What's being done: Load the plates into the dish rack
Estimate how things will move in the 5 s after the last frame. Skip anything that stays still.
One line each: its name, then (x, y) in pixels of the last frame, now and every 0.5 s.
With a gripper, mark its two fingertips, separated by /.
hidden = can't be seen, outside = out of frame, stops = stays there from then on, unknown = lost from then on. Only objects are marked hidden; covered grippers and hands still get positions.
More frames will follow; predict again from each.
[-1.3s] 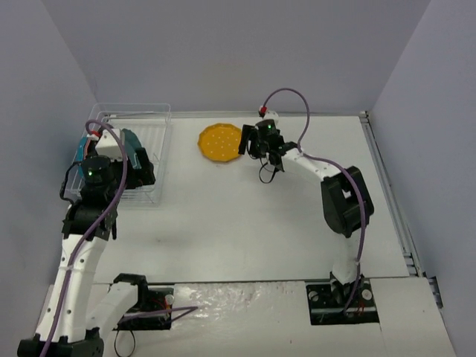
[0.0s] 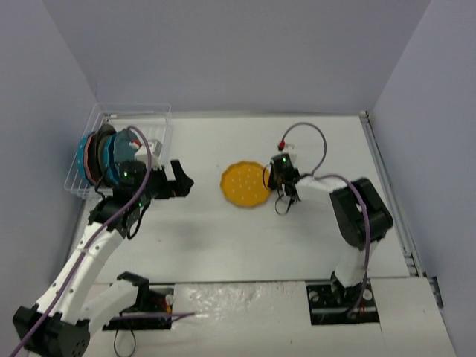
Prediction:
yellow polka-dot plate: (245, 184) (257, 205) (255, 205) (252, 208) (250, 212) (247, 206) (248, 205) (245, 210) (217, 178) (167, 142) (133, 138)
robot's left gripper: (169, 184)/(193, 183) (192, 192)/(215, 192) (201, 198)/(224, 198) (208, 209)/(230, 206) (218, 217)/(238, 211) (222, 217)/(241, 209) (235, 208)/(237, 207) (231, 206)/(234, 205) (211, 172)/(215, 173) (133, 119)/(138, 120) (123, 130)/(127, 131)
robot's right gripper: (271, 183)/(271, 183) (282, 205)/(288, 206) (279, 203)/(279, 203) (283, 204)/(283, 204) (274, 213)/(274, 213) (269, 212)/(270, 212) (271, 212)/(271, 212) (264, 199)/(275, 207) (279, 186)/(297, 191) (285, 191)/(305, 194) (285, 194)/(305, 196)

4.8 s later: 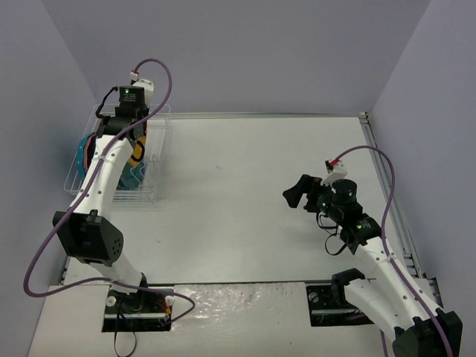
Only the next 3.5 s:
yellow polka-dot plate: (135, 137) (128, 140) (135, 152) (137, 160) stops
robot's left gripper: (129, 126)/(133, 127) (122, 131)/(126, 131) (130, 144)/(134, 145) (125, 146)/(141, 148) (111, 131)/(140, 133) (74, 174)/(112, 168) (89, 217)/(124, 211) (91, 217)/(125, 211)
robot's right gripper: (285, 193)/(305, 195) (284, 195)/(305, 196) (284, 195)/(305, 197) (285, 196)/(306, 197) (290, 186)/(312, 187) (335, 169)/(365, 170) (358, 178)/(393, 183) (358, 180)/(393, 186)

